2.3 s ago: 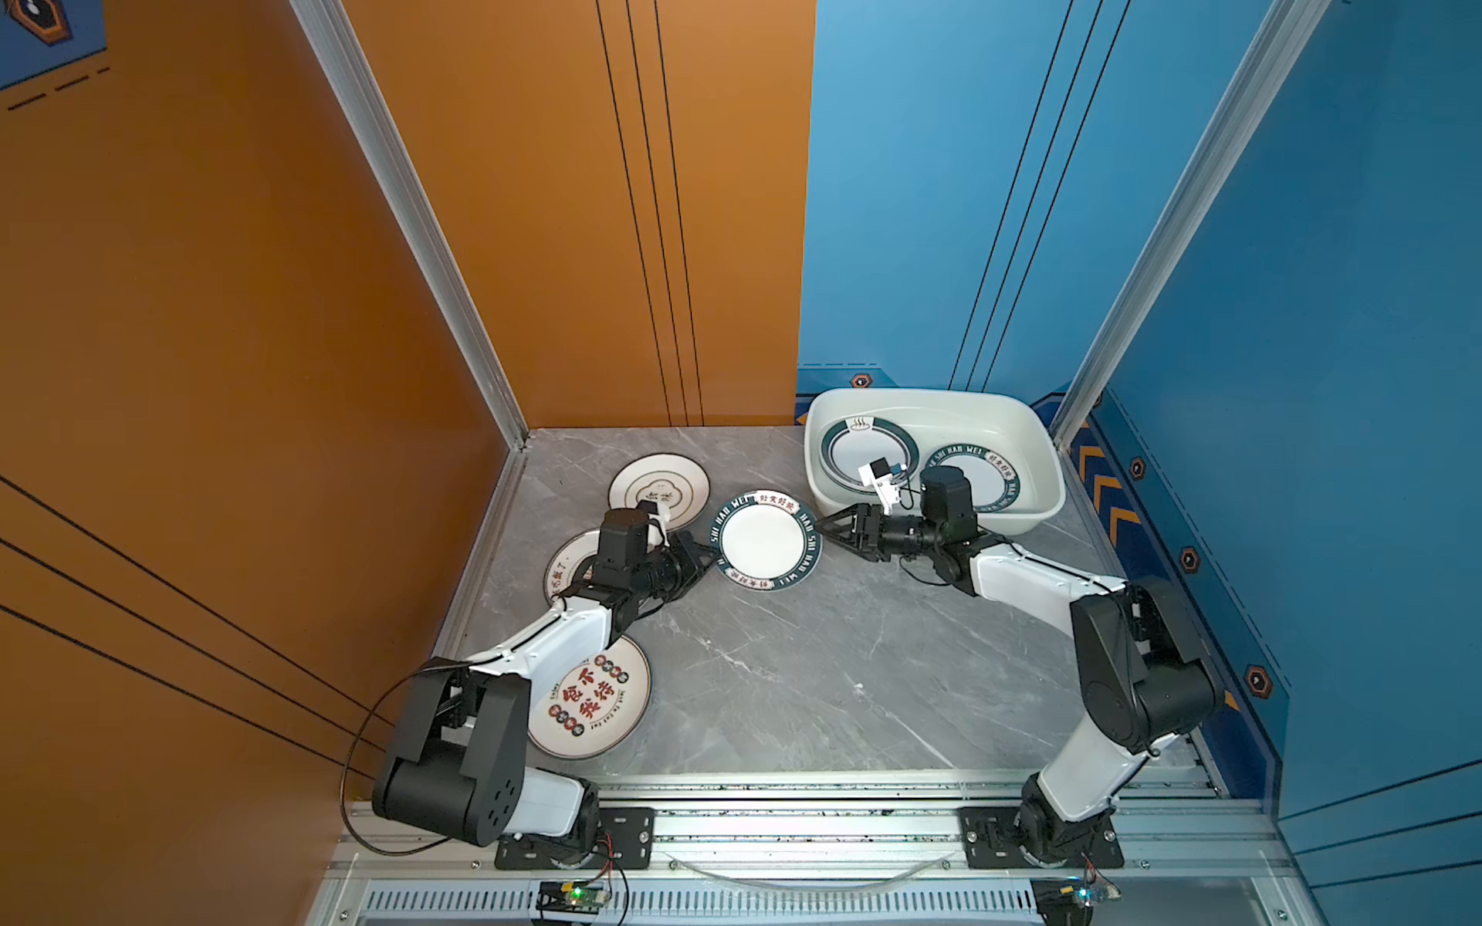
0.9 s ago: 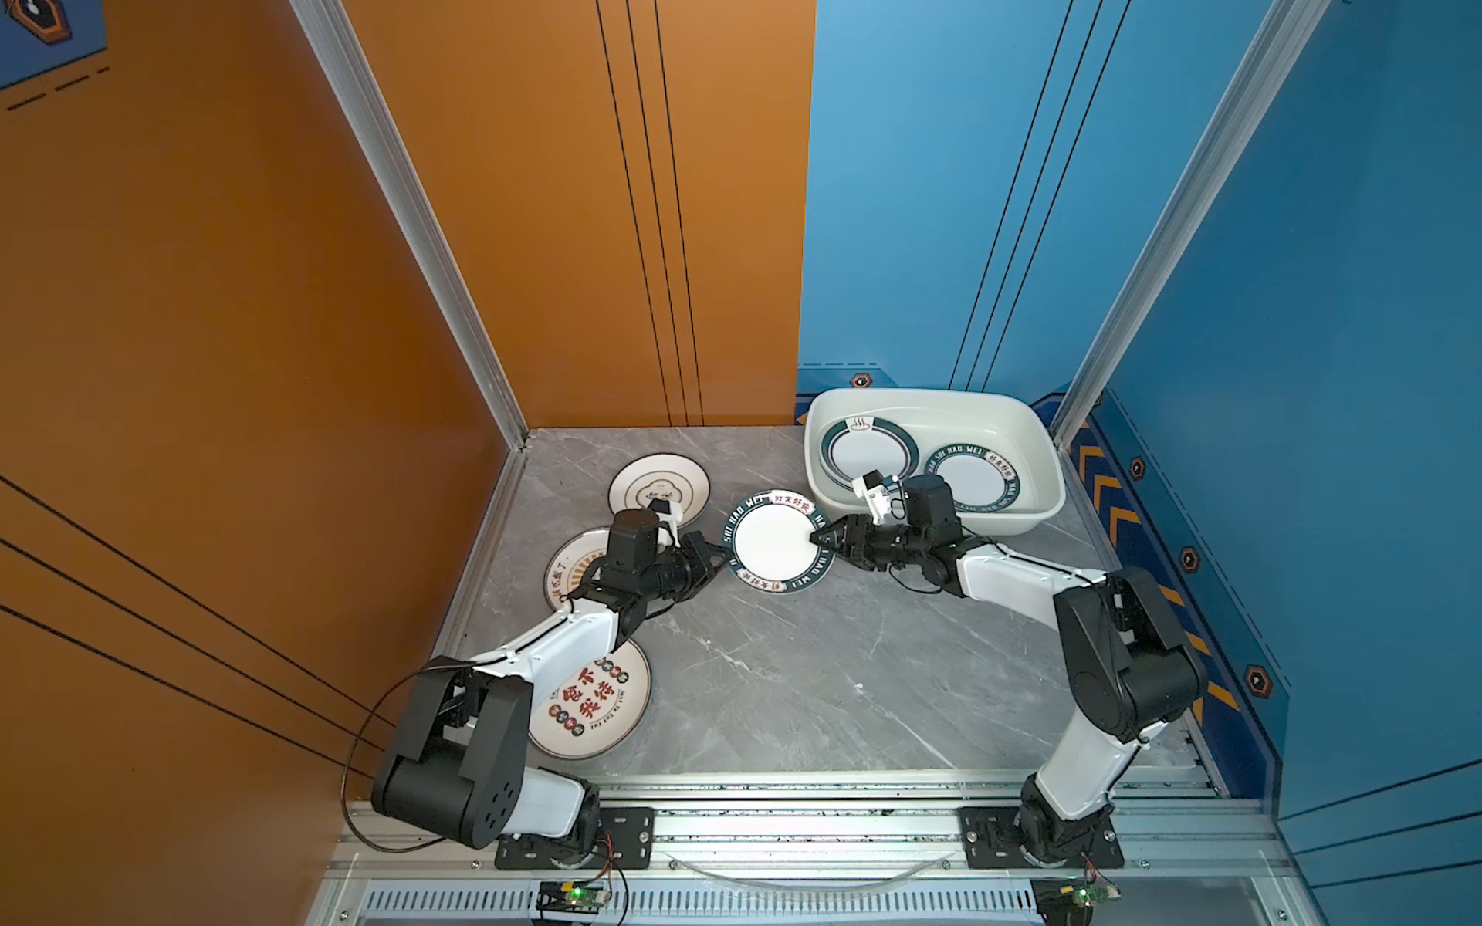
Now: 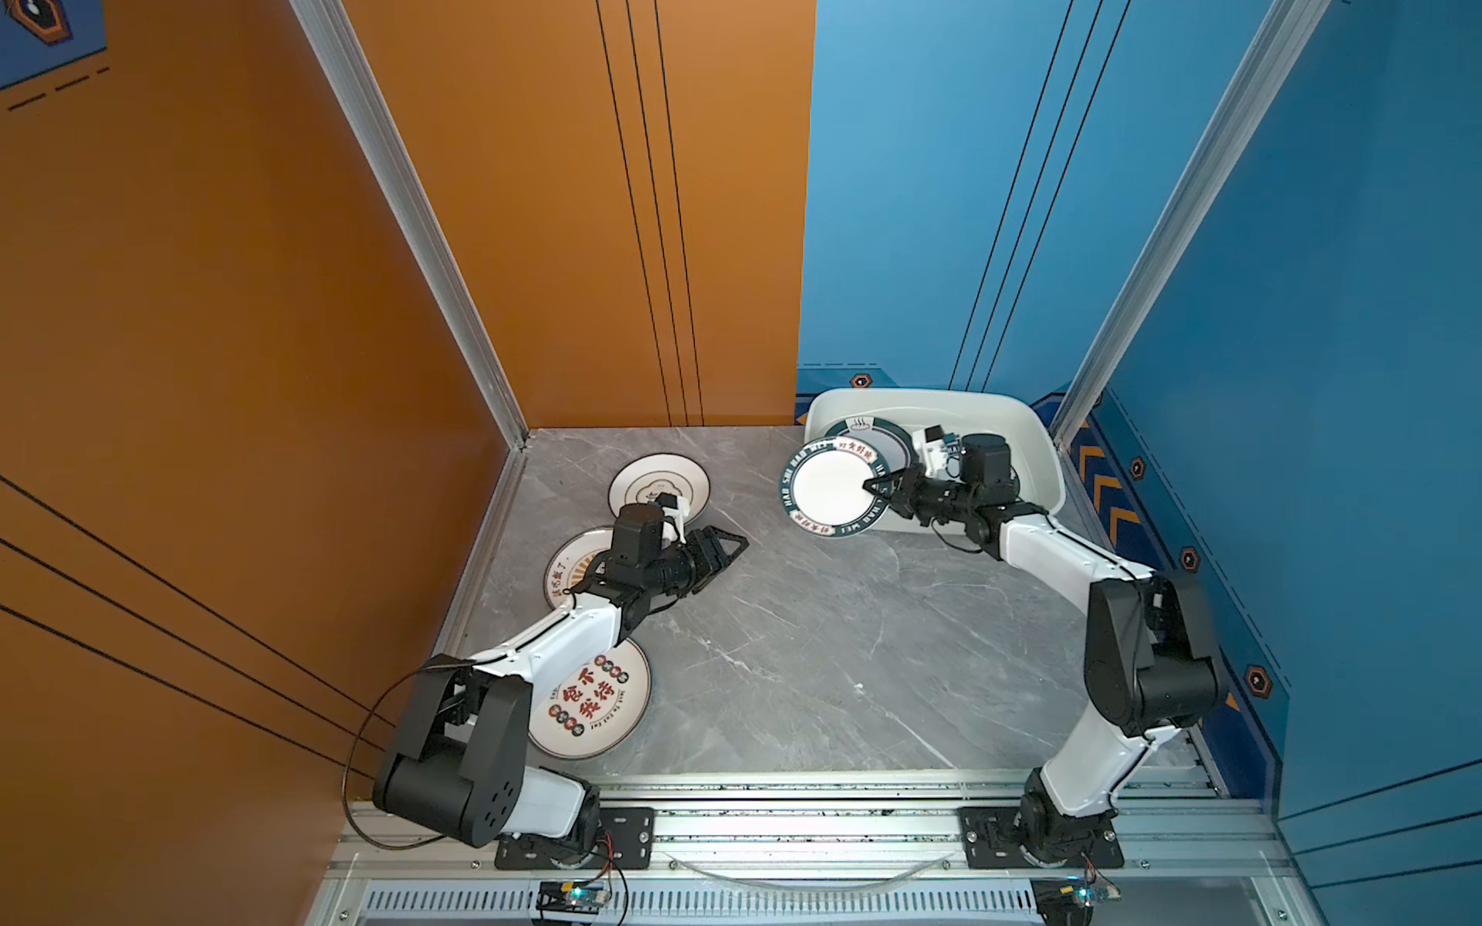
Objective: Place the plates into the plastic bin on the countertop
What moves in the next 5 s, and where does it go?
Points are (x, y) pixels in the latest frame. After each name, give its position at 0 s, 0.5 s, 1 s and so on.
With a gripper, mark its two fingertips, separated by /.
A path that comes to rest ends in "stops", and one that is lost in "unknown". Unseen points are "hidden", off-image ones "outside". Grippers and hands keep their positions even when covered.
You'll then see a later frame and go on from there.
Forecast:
green-rimmed plate: (834, 486) (947, 463) (987, 479) (986, 482) (980, 479) stops
robot's left gripper: (728, 559)/(747, 543) (704, 562)/(740, 539) (694, 564)/(730, 539) (689, 564)/(725, 538) (691, 568)/(726, 542) (691, 565)/(725, 539) (679, 562)/(712, 534) (621, 533)/(654, 500) (615, 542)/(648, 509) (616, 557)/(648, 522) (619, 554)/(648, 519)
robot's right gripper: (865, 485)/(866, 487) (991, 455)/(993, 458) (1020, 489)/(1021, 491) (1011, 484)/(1014, 489) (1014, 472)/(1025, 490) (1010, 478)/(1027, 495) (1010, 481)/(1027, 497) (942, 453)/(961, 466) (761, 524)/(781, 533) (707, 526)/(726, 535) (695, 518)/(712, 529)

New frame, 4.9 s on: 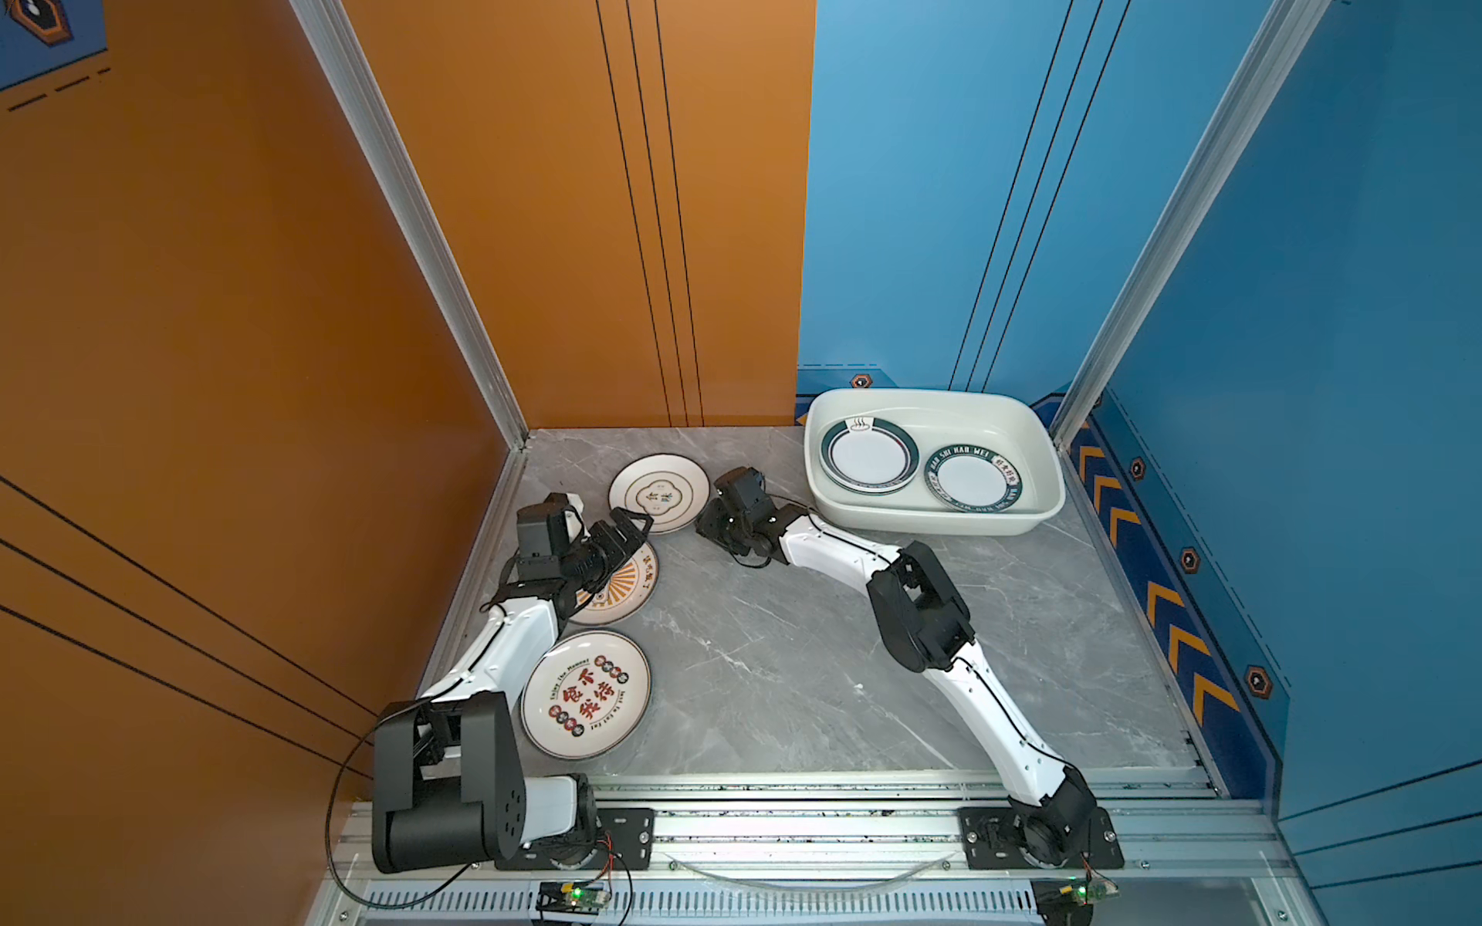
white plate with thin dark rim: (660, 491) (659, 491) (668, 489) (693, 483) (710, 494) (716, 519) (726, 521) (740, 515) (755, 505) (793, 483) (843, 465)
robot's left gripper: (619, 553)/(649, 519) (621, 554)/(650, 520) (622, 555)/(651, 521) (624, 559)/(653, 524) (652, 553)/(681, 520) (673, 539)/(690, 520) (691, 524)/(693, 521) (708, 520)/(709, 517) (719, 521)/(724, 513) (717, 545)/(741, 519) (665, 529)/(702, 506)
robot's right gripper: (697, 520)/(714, 531) (692, 505)/(705, 515) (701, 505)/(702, 507) (746, 496)/(747, 497) (753, 495)/(754, 497) (766, 530)/(767, 531) (775, 530)/(777, 532) (769, 523)/(774, 530) (772, 520)/(773, 523) (820, 485)/(822, 488) (897, 457)/(899, 460)

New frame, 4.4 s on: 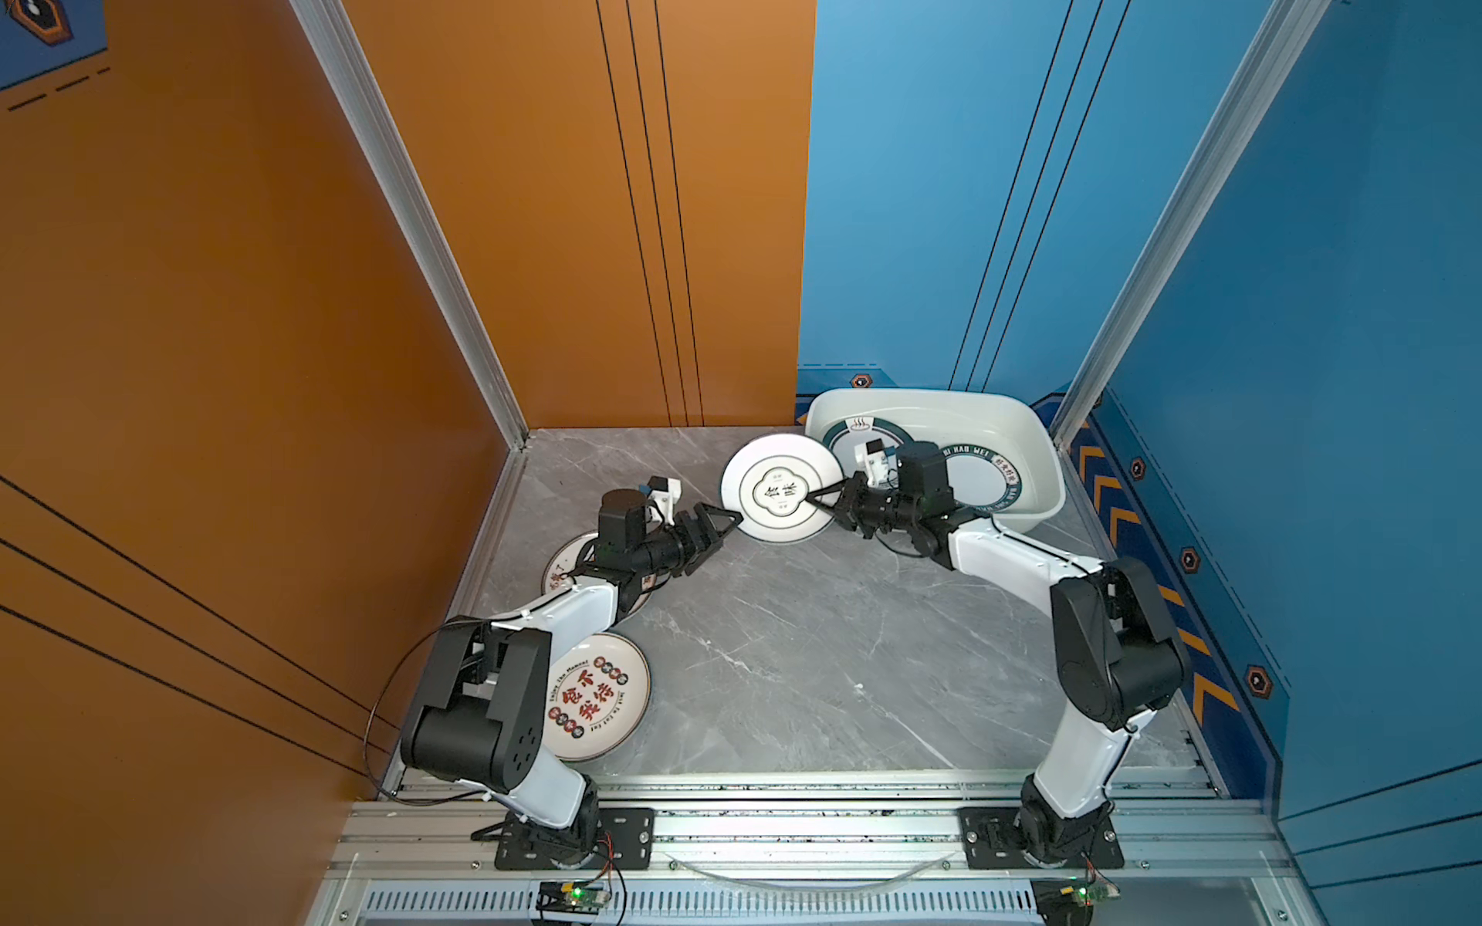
white plate with thin dark rim: (783, 486) (833, 468) (883, 450) stops
robot's left gripper: (721, 540)/(741, 517) (683, 531)/(718, 510) (619, 550)/(658, 521) (613, 557)/(651, 526) (614, 555)/(650, 523) (617, 556)/(653, 524) (618, 556)/(654, 525) (618, 557)/(654, 526) (608, 557)/(643, 525) (592, 560)/(627, 526) (593, 567)/(627, 532)
robot's right gripper: (808, 498)/(810, 500) (887, 461)/(889, 464) (904, 456)/(906, 460) (898, 464)/(899, 467) (893, 456)/(897, 469) (898, 450)/(908, 466) (902, 468)/(915, 482) (912, 474)/(928, 487) (811, 466)/(828, 474) (703, 563)/(719, 571) (670, 575)/(684, 583)

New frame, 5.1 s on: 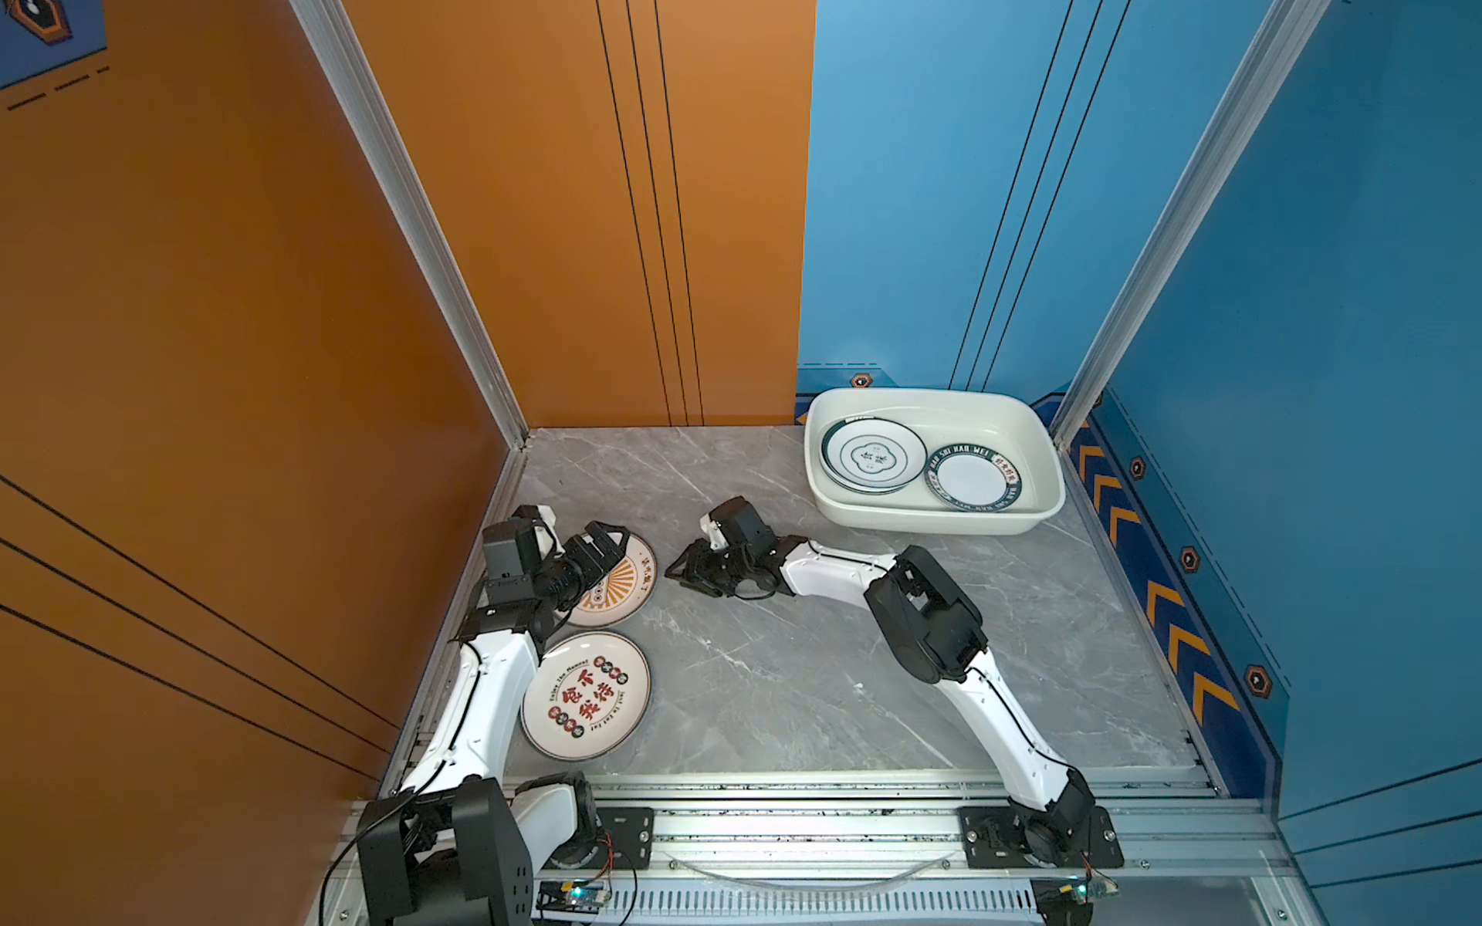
orange sunburst plate: (604, 576) (606, 575) (607, 574) (650, 544) (690, 505) (704, 530) (704, 523) (712, 522) (725, 518) (741, 511) (810, 484)
robot's left gripper: (592, 567)/(626, 532) (594, 569)/(626, 533) (595, 567)/(626, 532) (597, 570)/(628, 534) (629, 563)/(658, 529) (656, 539)/(668, 525) (670, 530)/(672, 527) (675, 527)/(677, 524) (693, 521)/(695, 519) (704, 535)/(719, 516) (688, 544)/(717, 521)
robot's right gripper: (666, 574)/(680, 582) (643, 575)/(654, 582) (650, 577)/(652, 579) (711, 546)/(713, 548) (742, 515)/(743, 516) (752, 539)/(754, 541) (754, 535)/(755, 537) (752, 524)/(758, 532) (747, 517)/(749, 522) (758, 519)/(760, 523) (839, 473)/(841, 477)

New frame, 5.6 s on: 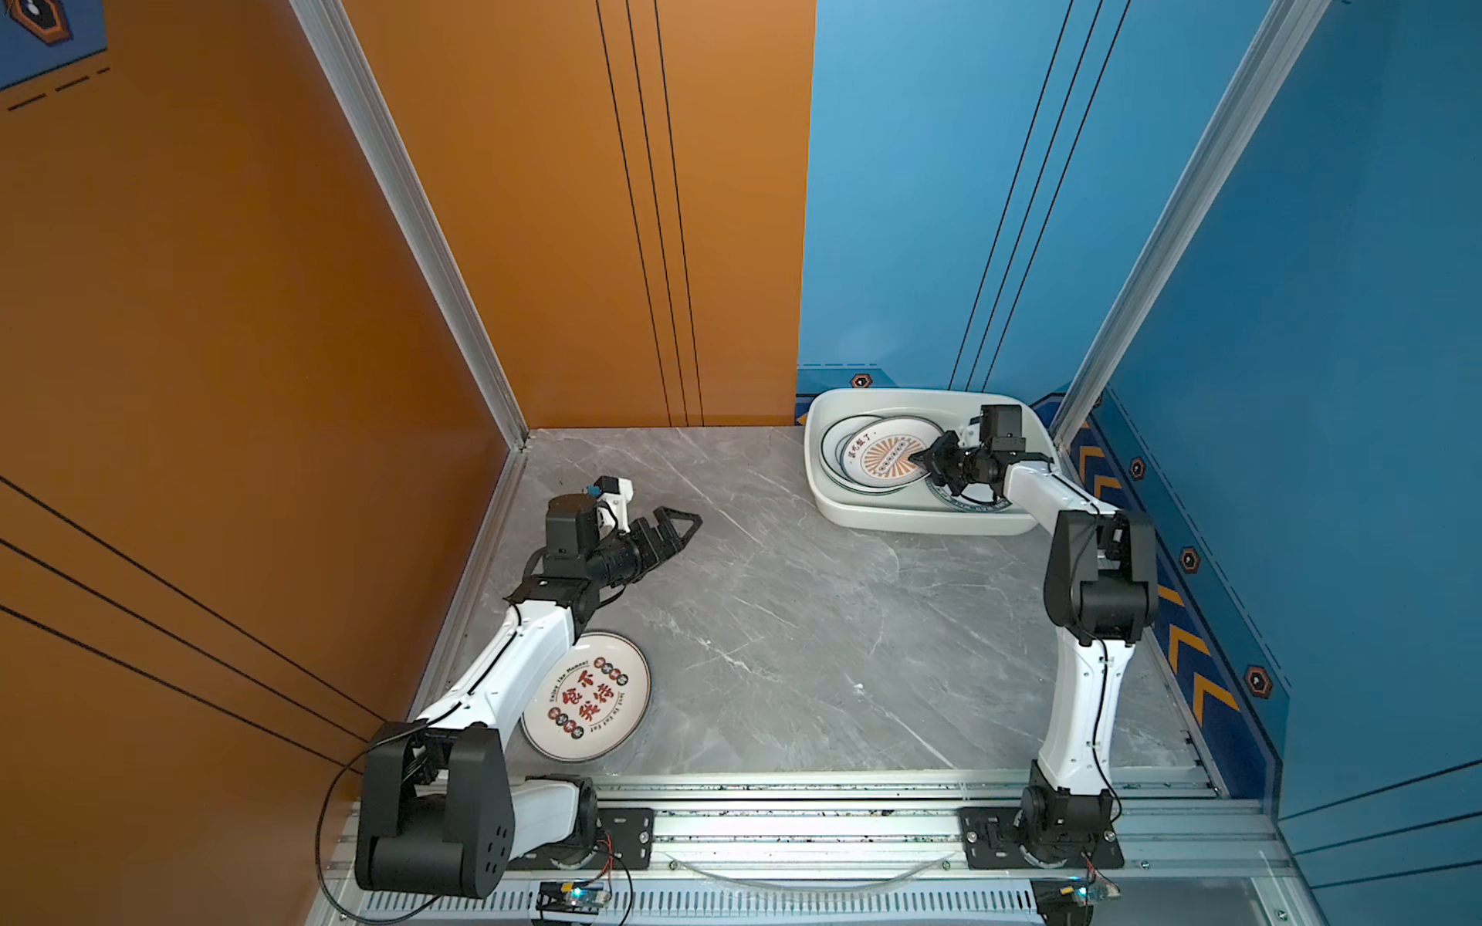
robot's left gripper: (667, 544)/(698, 520) (663, 546)/(694, 521) (662, 546)/(692, 521) (662, 545)/(693, 520) (662, 544)/(692, 520) (662, 546)/(693, 521) (662, 548)/(693, 524) (662, 548)/(693, 524) (662, 548)/(693, 524) (661, 550)/(691, 525) (601, 545)/(628, 511)
robot's right gripper: (911, 457)/(914, 461) (910, 447)/(912, 451) (907, 450)/(909, 454) (900, 450)/(905, 458) (897, 453)/(907, 468) (902, 458)/(915, 472) (901, 459)/(914, 472) (902, 459)/(915, 473) (911, 465)/(926, 478) (912, 479)/(928, 493) (809, 523)/(826, 530)

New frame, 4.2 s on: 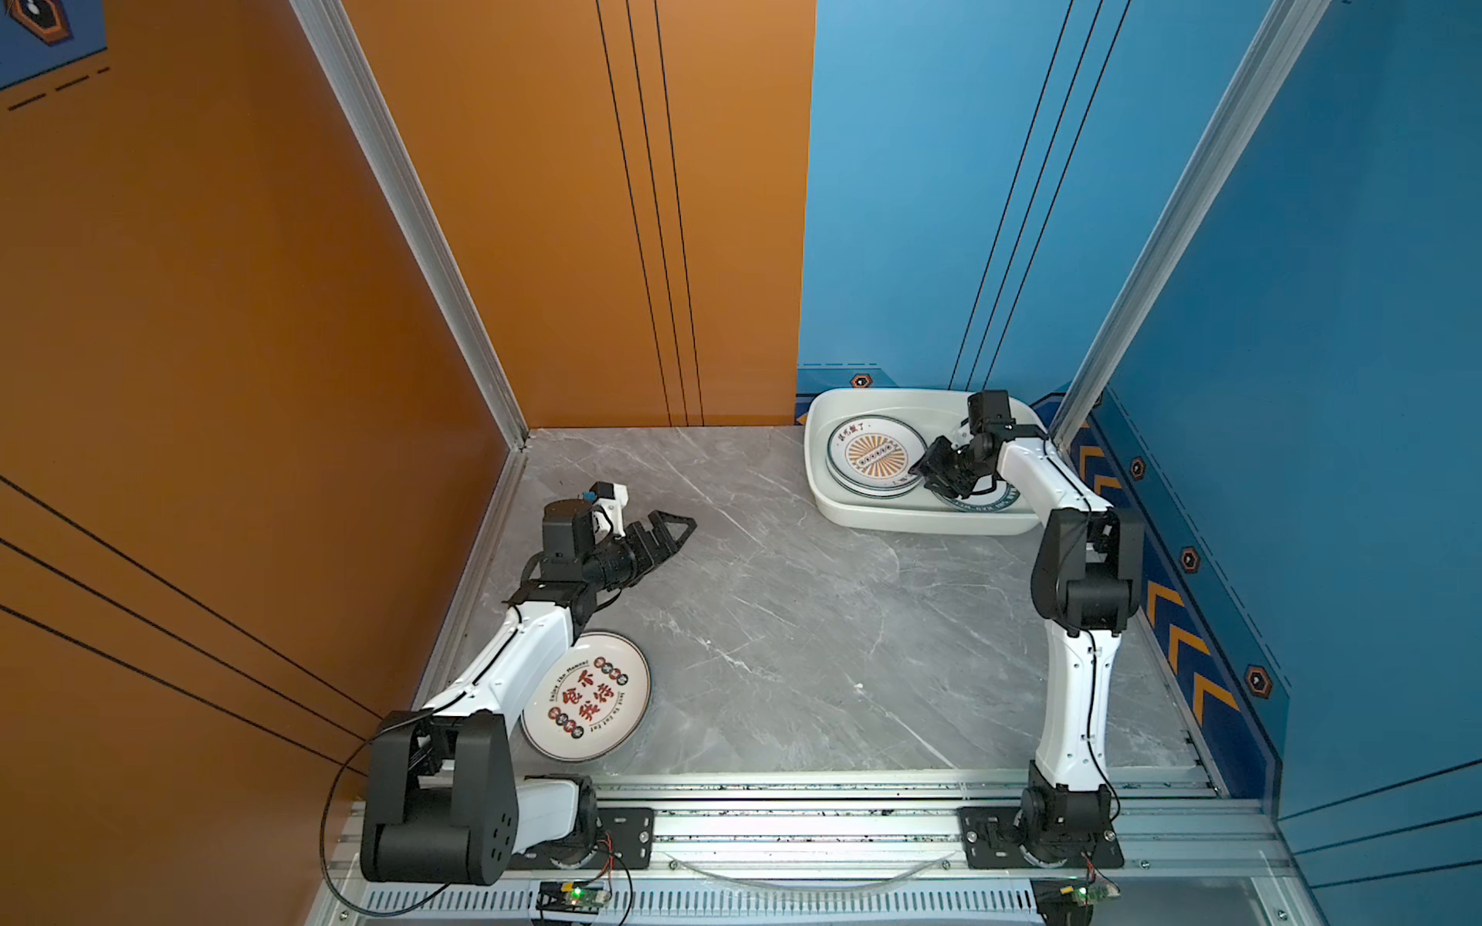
plate with red characters: (586, 692) (586, 692) (586, 692) (586, 692) (587, 689) (589, 686) (601, 672) (652, 618) (703, 564) (718, 557) (721, 551)
robot's left gripper: (662, 548)/(693, 524) (645, 552)/(675, 524) (583, 551)/(609, 514) (578, 558)/(604, 520) (578, 560)/(604, 521) (580, 567)/(605, 528) (582, 569)/(606, 531) (609, 573)/(635, 538) (644, 577)/(674, 546) (668, 573)/(696, 545) (690, 572)/(706, 555)
robot's right gripper: (911, 471)/(926, 484) (889, 468)/(906, 479) (756, 566)/(774, 572) (673, 638)/(691, 641) (645, 680)/(664, 682) (633, 682)/(644, 684) (654, 661)/(656, 662) (726, 590)/(728, 591) (759, 557)/(761, 558) stops

